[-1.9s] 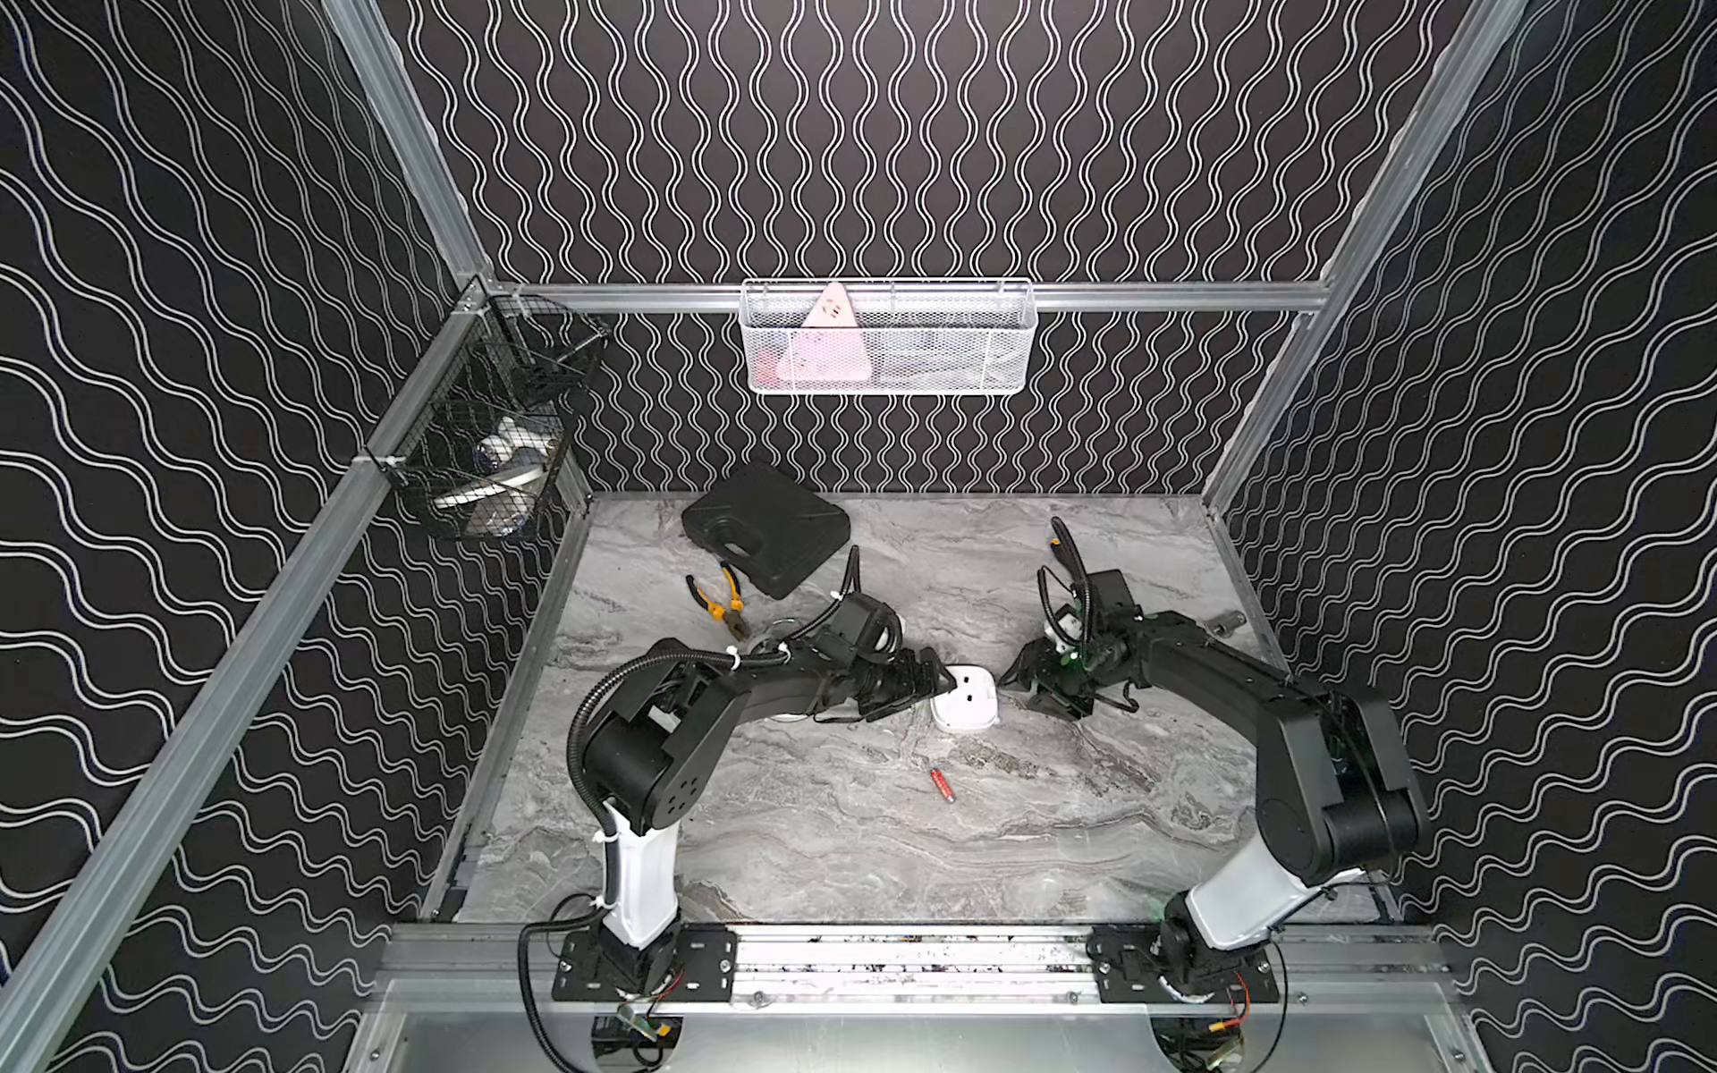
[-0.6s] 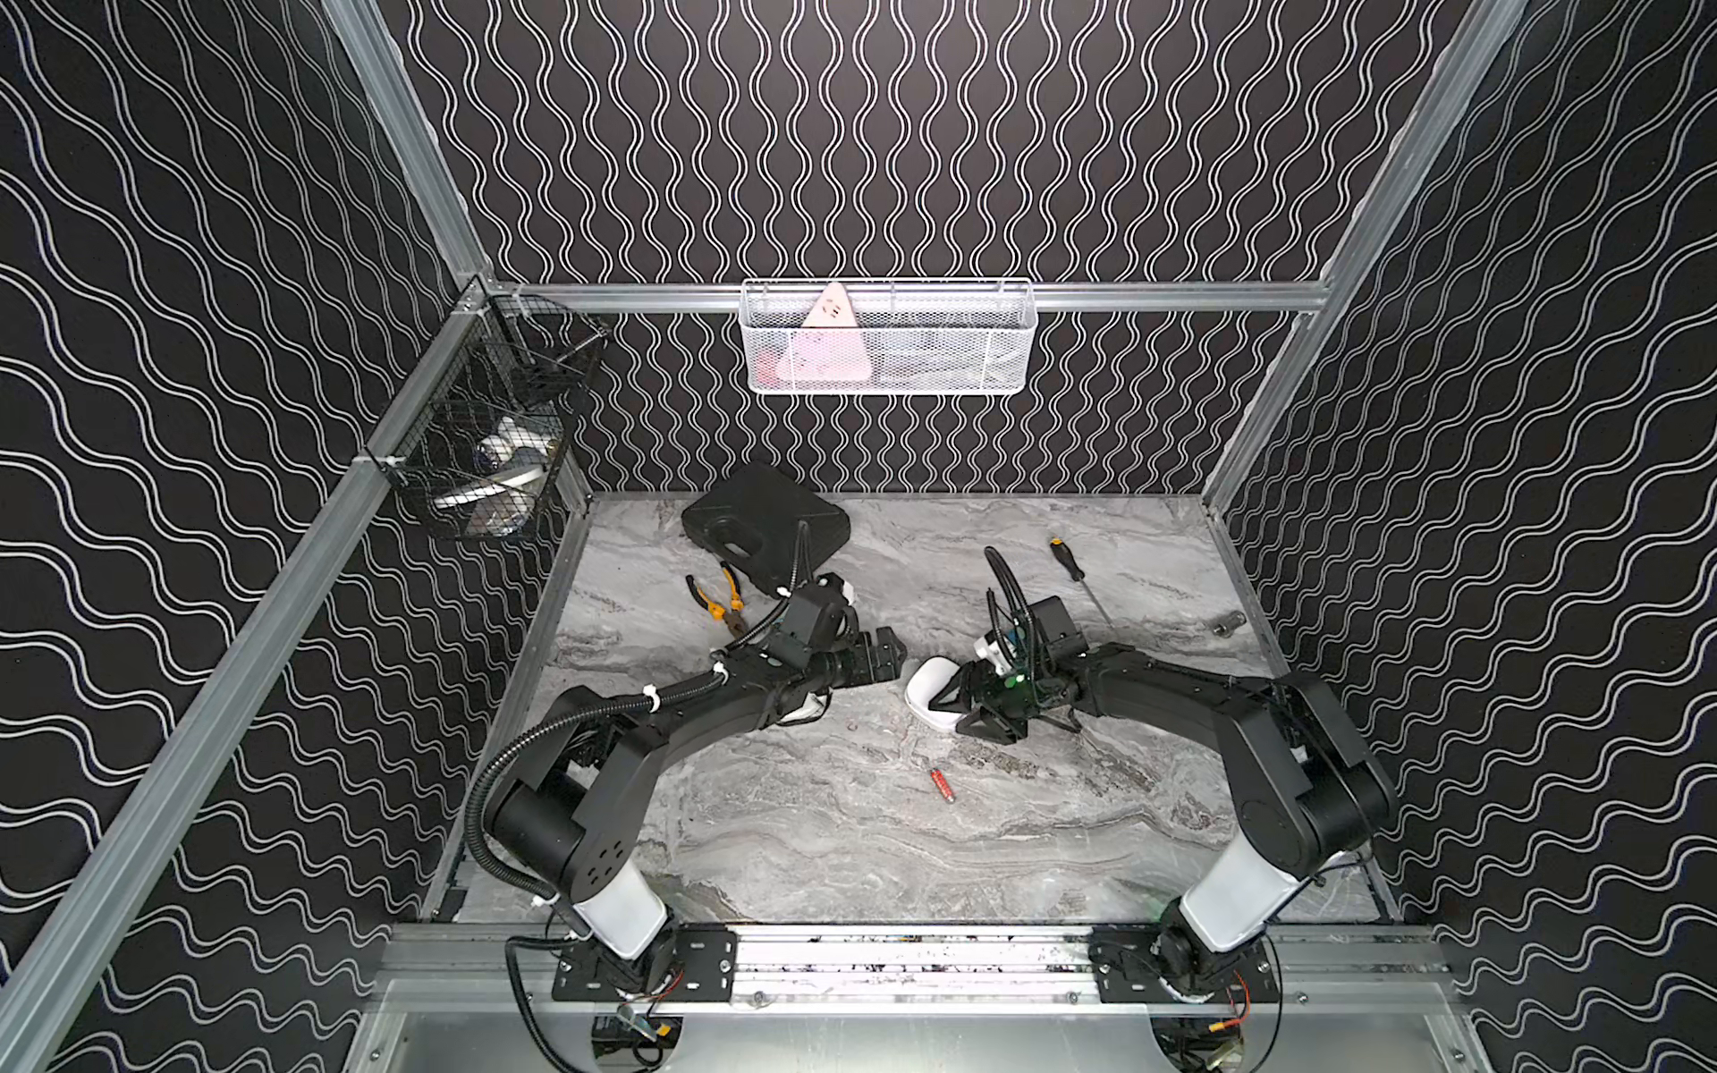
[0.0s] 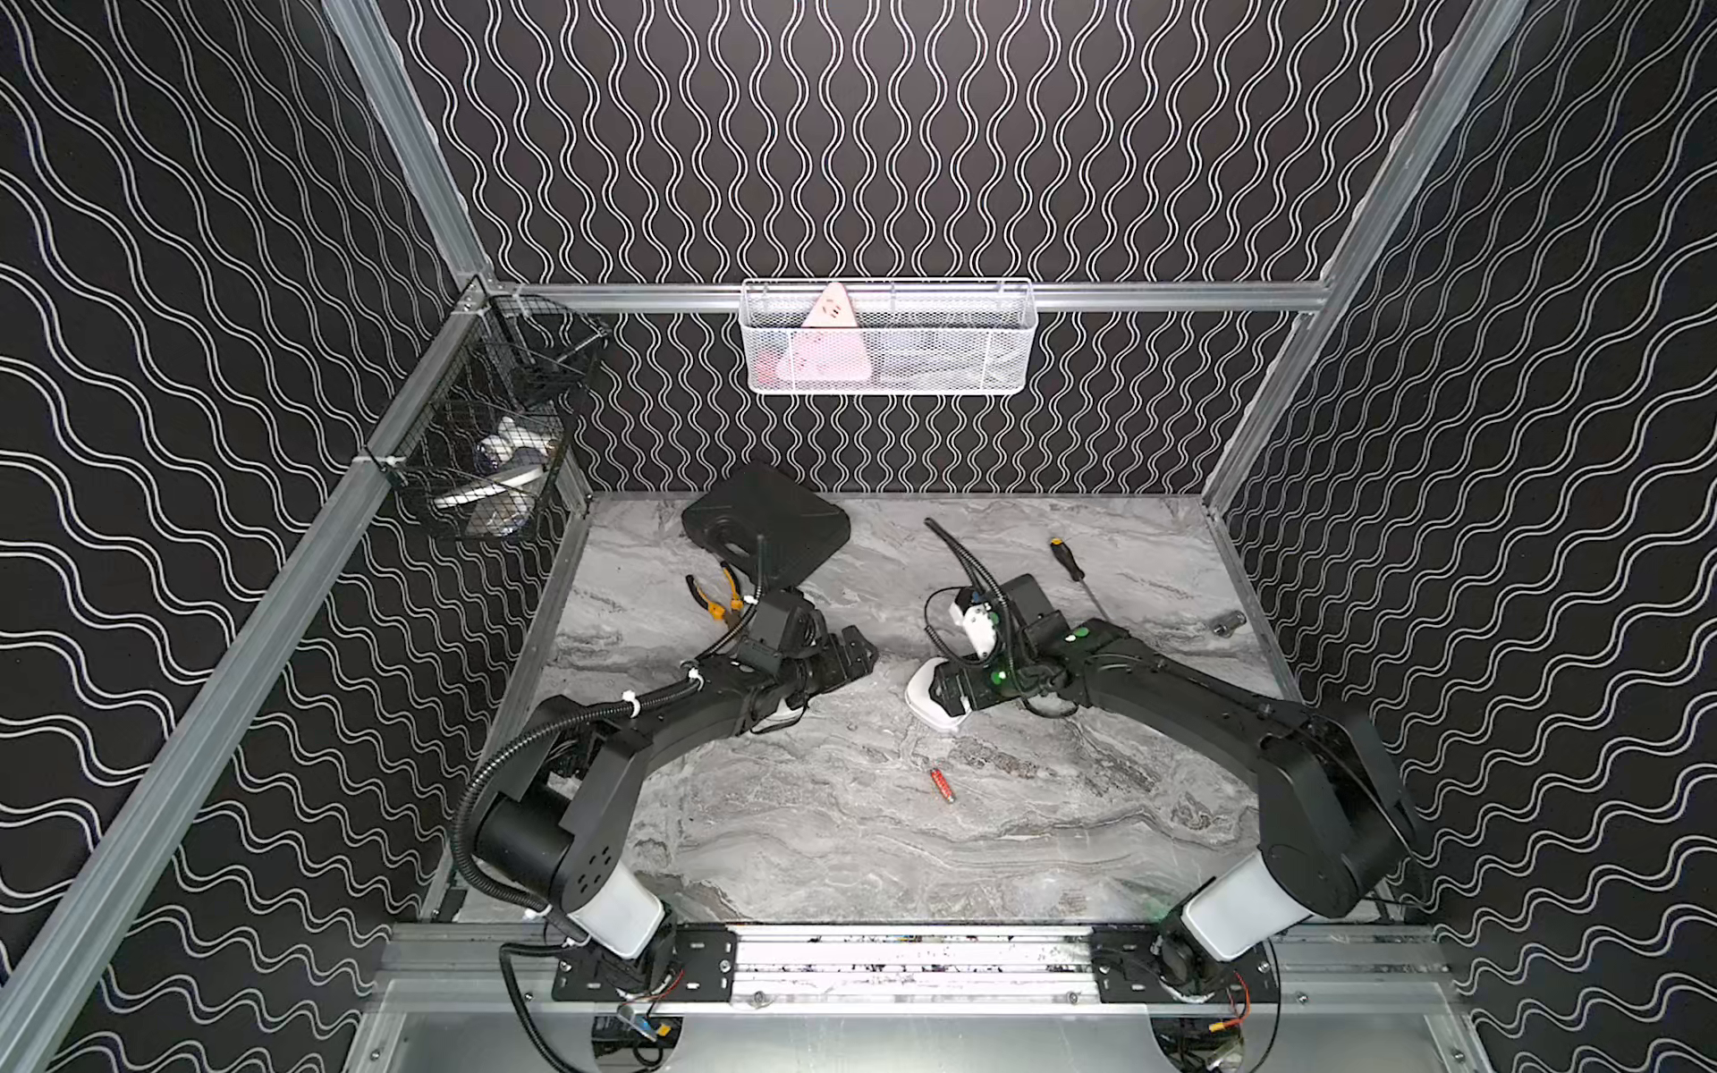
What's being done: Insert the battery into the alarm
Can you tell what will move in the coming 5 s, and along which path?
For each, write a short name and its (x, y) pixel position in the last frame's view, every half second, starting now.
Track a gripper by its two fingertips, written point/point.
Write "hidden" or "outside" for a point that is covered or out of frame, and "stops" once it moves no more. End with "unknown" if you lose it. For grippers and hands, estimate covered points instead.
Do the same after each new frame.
white square alarm clock: (936, 695) (936, 695) (936, 695) (935, 695) (931, 690) (928, 685) (929, 676) (930, 661) (929, 637) (948, 611) (962, 601)
robot's left gripper: (827, 677)/(876, 652) (830, 682)/(877, 655) (831, 682)/(879, 655) (836, 684)/(882, 656) (881, 696)/(913, 665) (897, 684)/(920, 662) (902, 682)/(917, 667) (906, 667)/(921, 657) (904, 641)/(920, 636) (911, 605)/(935, 621) (949, 603)/(968, 624)
robot's right gripper: (933, 692)/(988, 675) (928, 702)/(976, 668) (920, 714)/(963, 681) (922, 712)/(966, 680) (916, 699)/(961, 673) (914, 694)/(959, 670) (913, 692)/(958, 668) (914, 685)/(964, 661) (942, 656)/(997, 641) (976, 573)/(1024, 605) (964, 575)/(993, 616)

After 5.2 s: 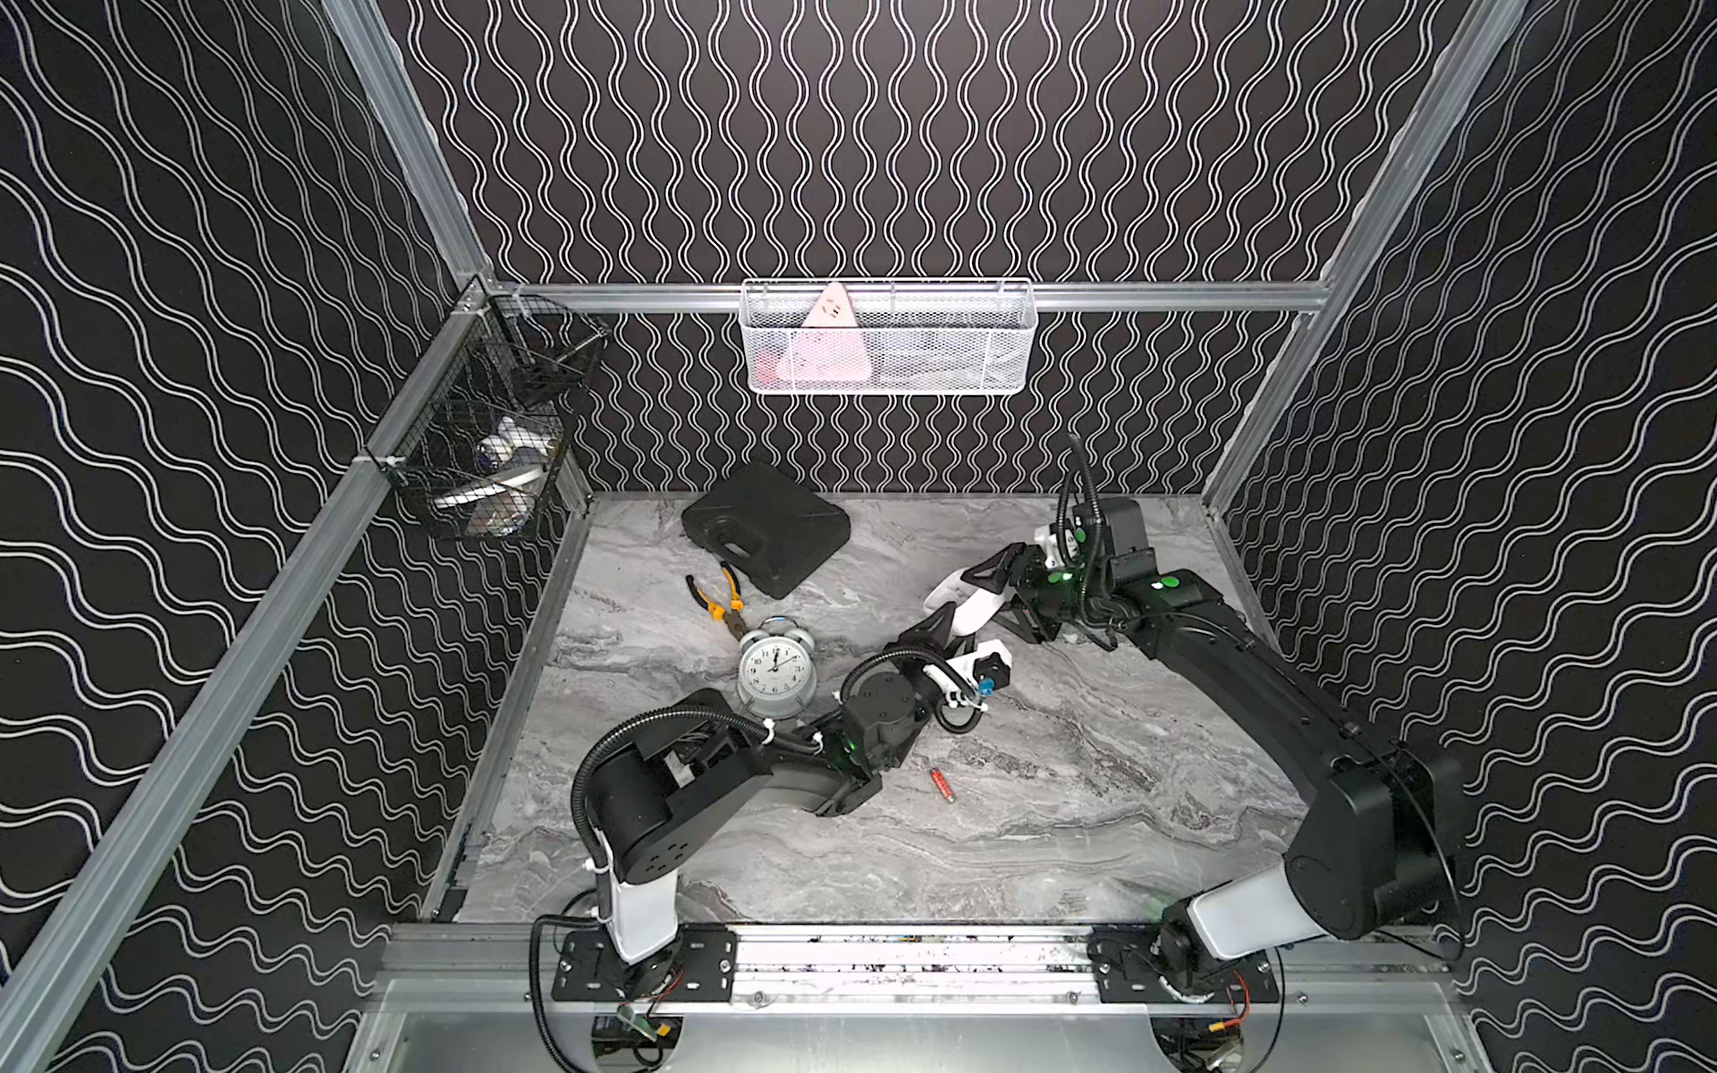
white square alarm clock: (963, 601) (963, 601) (963, 601) (965, 601) (974, 615) (965, 647) (948, 676) stops
robot's left gripper: (955, 607)/(971, 627) (959, 609)/(973, 628) (959, 609)/(972, 628) (970, 620)/(995, 659) (938, 663)/(982, 720) (847, 620)/(914, 652) (864, 641)/(920, 634) (890, 675)/(921, 663) (900, 681)/(920, 672) stops
robot's right gripper: (964, 576)/(985, 609) (971, 586)/(985, 609) (971, 589)/(983, 609) (975, 590)/(986, 611) (986, 599)/(998, 619) (970, 634)/(985, 653) (952, 666)/(967, 685) (947, 673)/(963, 692) (946, 676)/(963, 698) (946, 673)/(966, 701) (948, 673)/(976, 708)

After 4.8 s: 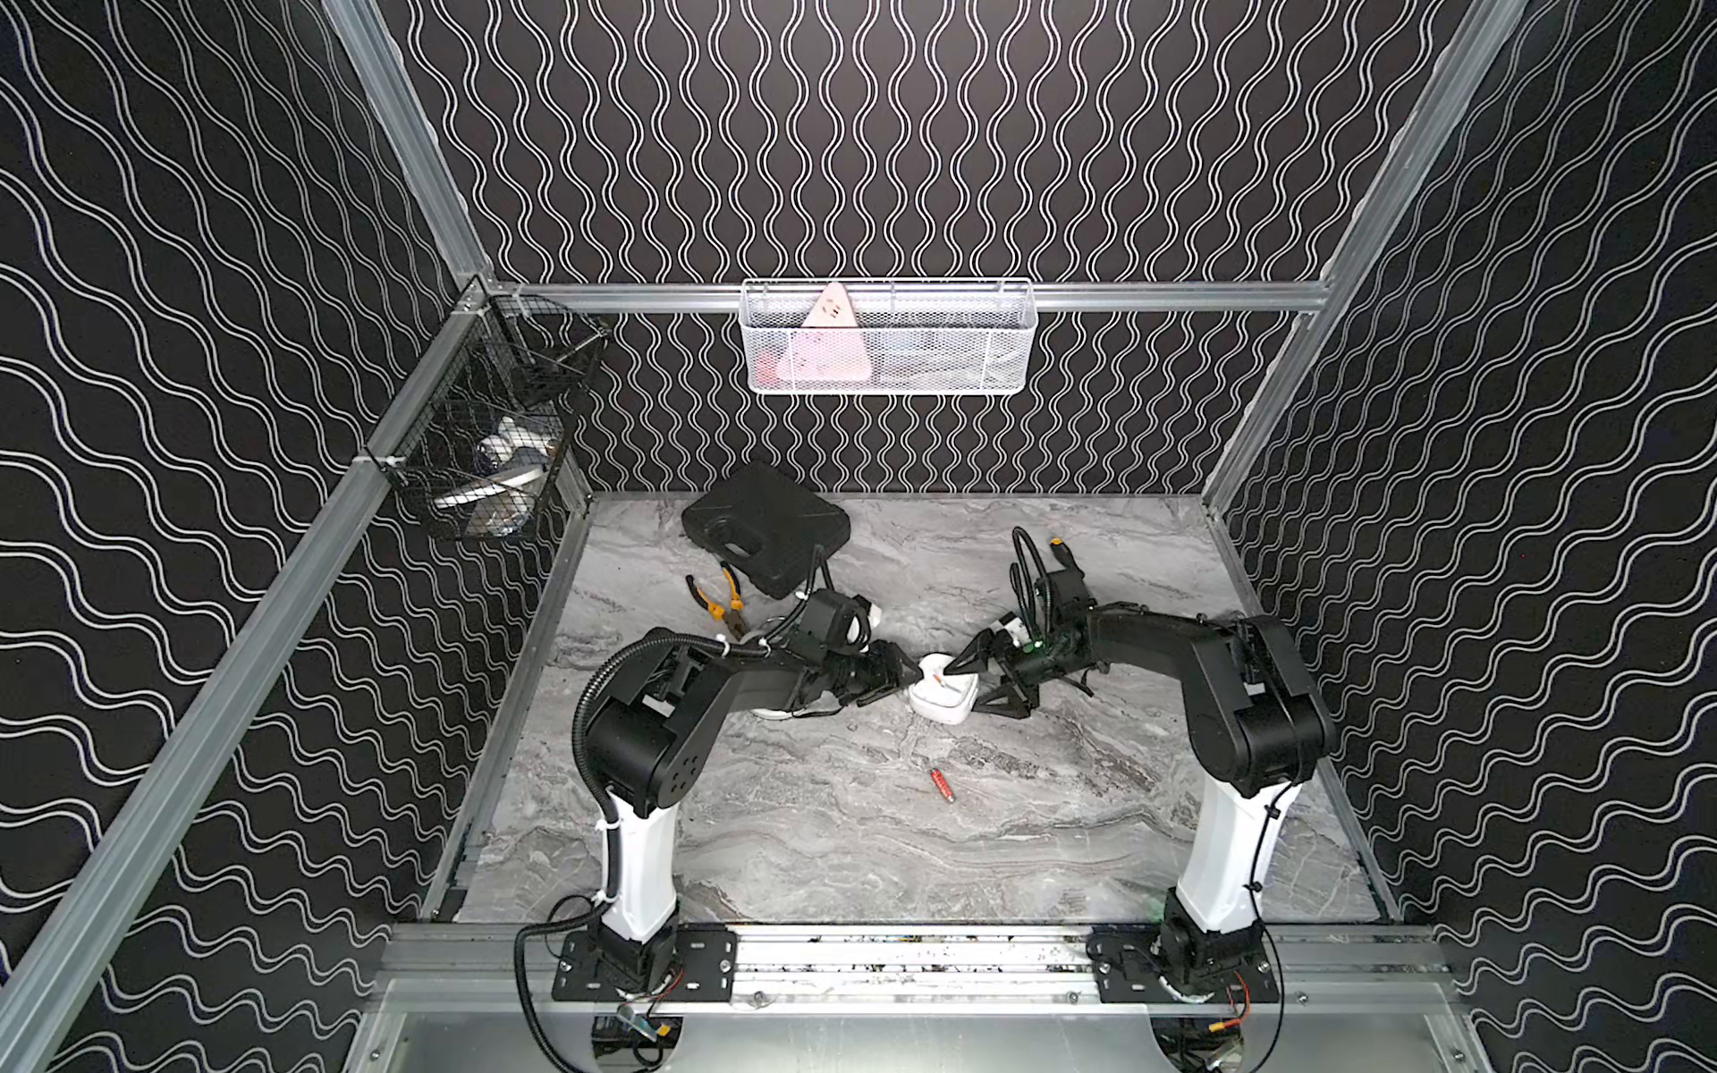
white square alarm clock: (942, 687) (942, 687) (942, 687) (940, 677) (942, 643) (944, 625) stops
round twin-bell alarm clock: (775, 668) (775, 668) (775, 668) (775, 668) (775, 668) (775, 668) (775, 668) (772, 666) (775, 665) (804, 665) (830, 667)
robot's left gripper: (902, 685)/(923, 675) (903, 687)/(929, 672) (879, 656)/(923, 638) (845, 650)/(895, 632) (829, 649)/(881, 631) (777, 643)/(828, 616) (689, 655)/(730, 609) (691, 663)/(728, 615) (693, 663)/(731, 616) (704, 680)/(741, 634) (778, 708)/(806, 661)
robot's right gripper: (946, 673)/(972, 707) (952, 671)/(983, 707) (972, 700)/(998, 724) (936, 716)/(953, 731) (937, 676)/(953, 690) (941, 664)/(966, 684) (841, 673)/(871, 678) (792, 695)/(815, 695) (793, 704)/(803, 705) (813, 704)/(815, 704) (847, 706)/(849, 706)

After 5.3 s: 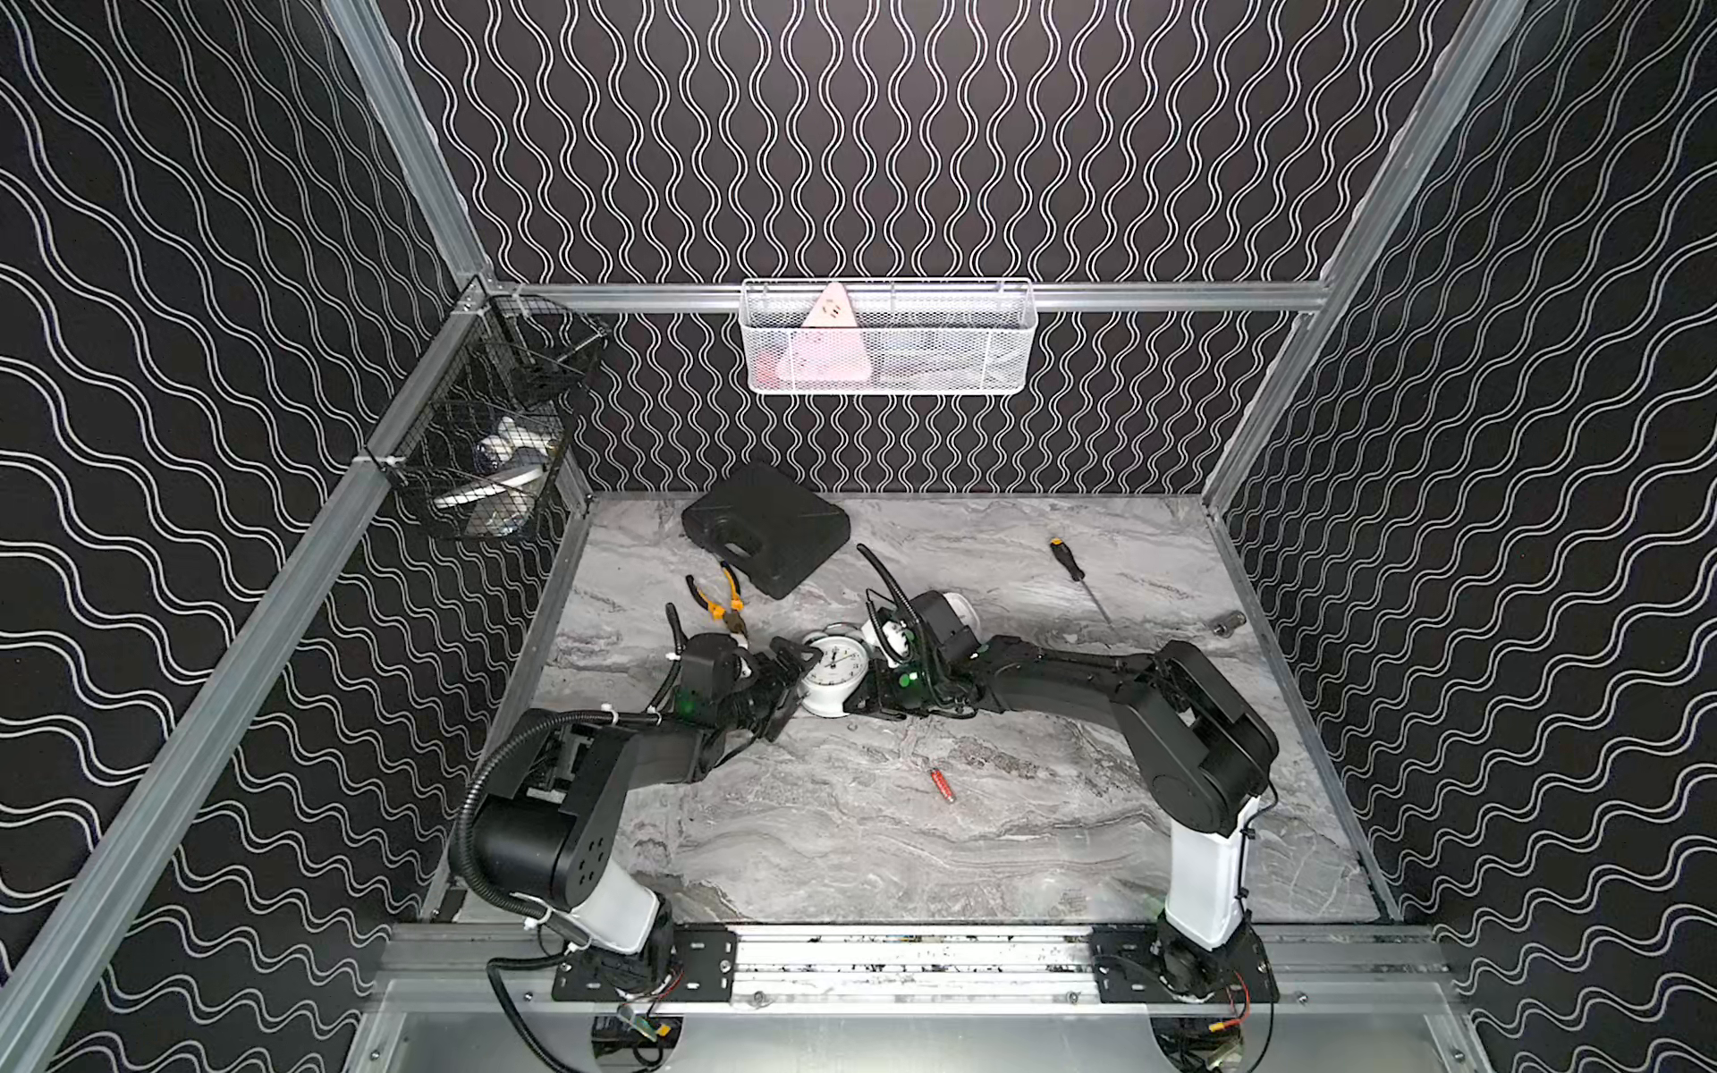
round twin-bell alarm clock: (834, 668) (835, 657) (836, 647) (838, 639) (842, 643) (864, 676) (869, 685) (865, 690) stops
robot's left gripper: (798, 700)/(821, 653) (812, 693)/(824, 655) (810, 680)/(820, 651) (802, 639)/(823, 616) (807, 649)/(848, 649) (844, 677)/(877, 698) (846, 683)/(879, 703) (855, 685)/(887, 706) (860, 690)/(894, 718) (856, 681)/(909, 723) (825, 665)/(894, 698)
robot's right gripper: (845, 706)/(847, 707) (843, 702)/(845, 702) (840, 704)/(844, 705) (854, 689)/(881, 699) (916, 653)/(944, 668) (924, 666)/(952, 687) (896, 660)/(921, 699) (854, 654)/(879, 695) (854, 673)/(873, 704) stops

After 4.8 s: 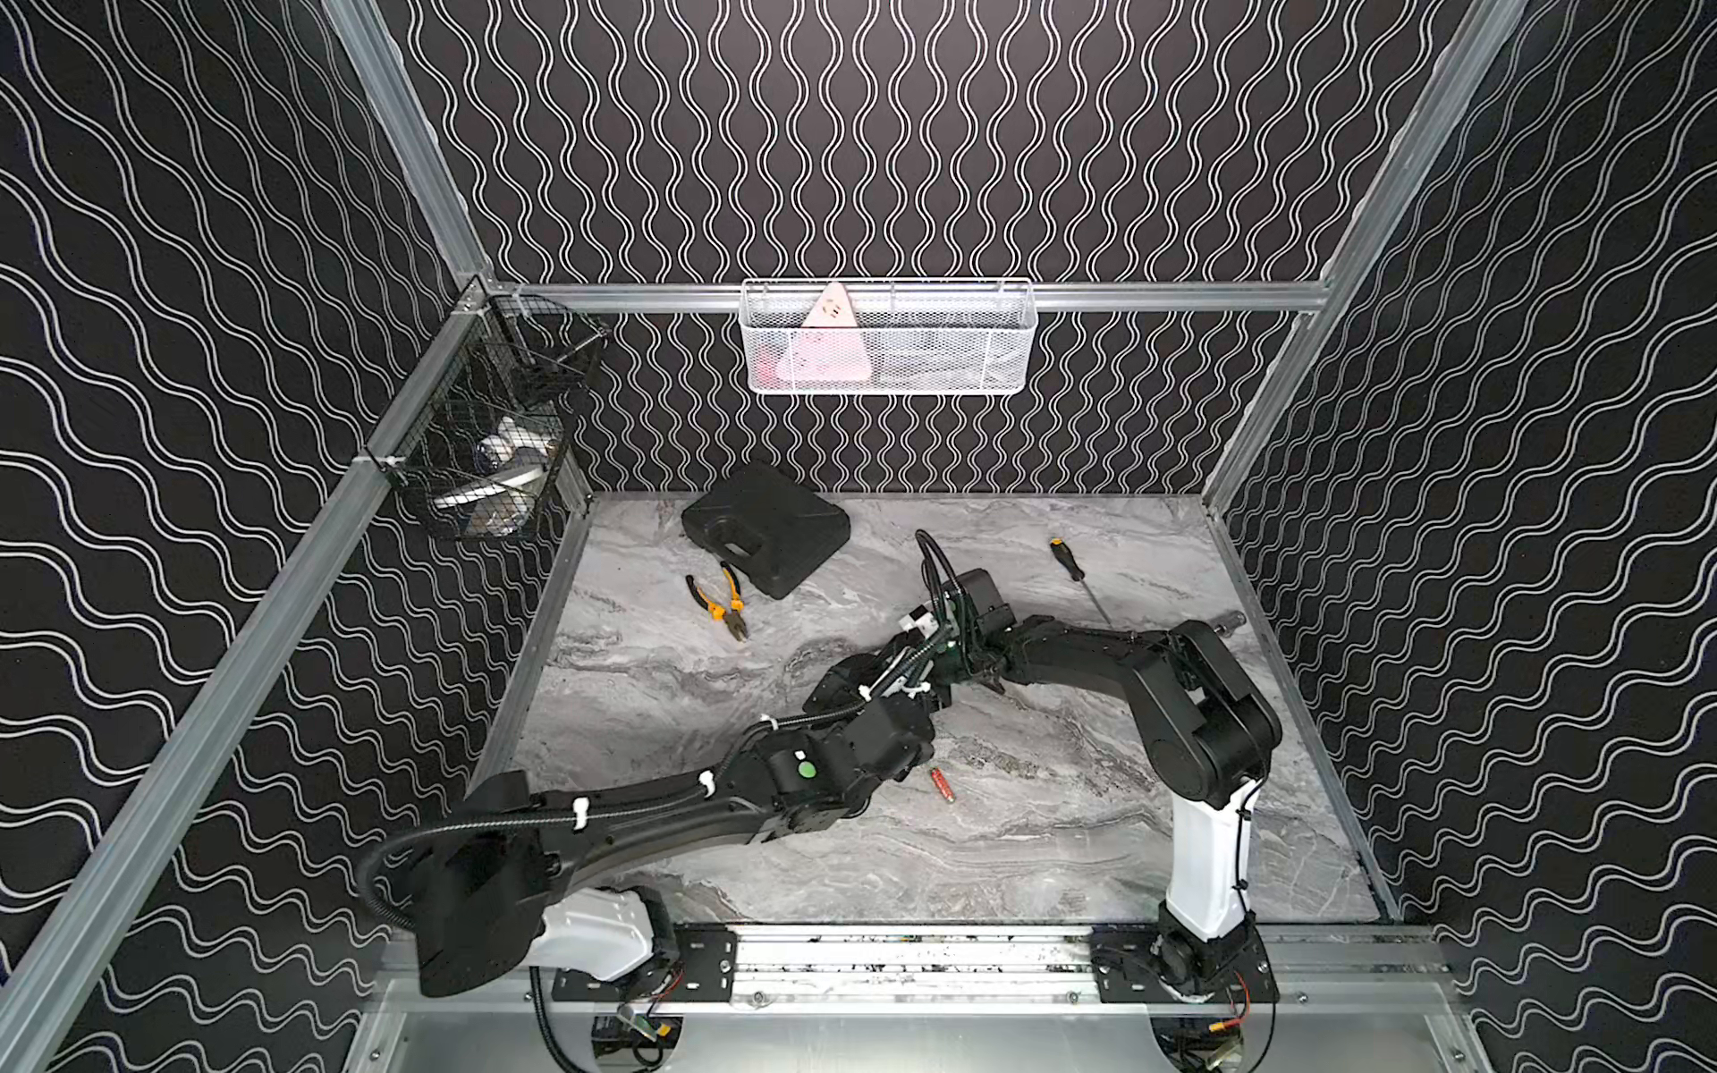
round twin-bell alarm clock: (850, 692) (862, 701) (868, 706) (871, 708) (882, 707) (889, 707) (890, 709) stops
robot's left gripper: (848, 675)/(909, 717) (784, 652)/(852, 654) (787, 683)/(838, 658) (824, 683)/(859, 664) (839, 704)/(875, 688) (851, 729)/(896, 711) (830, 681)/(887, 674) (843, 690)/(888, 685) (843, 714)/(885, 705) (847, 718)/(891, 710) (842, 730)/(882, 723)
robot's right gripper: (860, 677)/(879, 700) (866, 690)/(890, 717) (878, 693)/(915, 729) (911, 706)/(930, 724) (907, 681)/(917, 689) (881, 659)/(899, 673) (934, 698)/(964, 722) (905, 695)/(922, 715) (898, 672)/(921, 696) (914, 721)/(939, 745) (904, 692)/(930, 715)

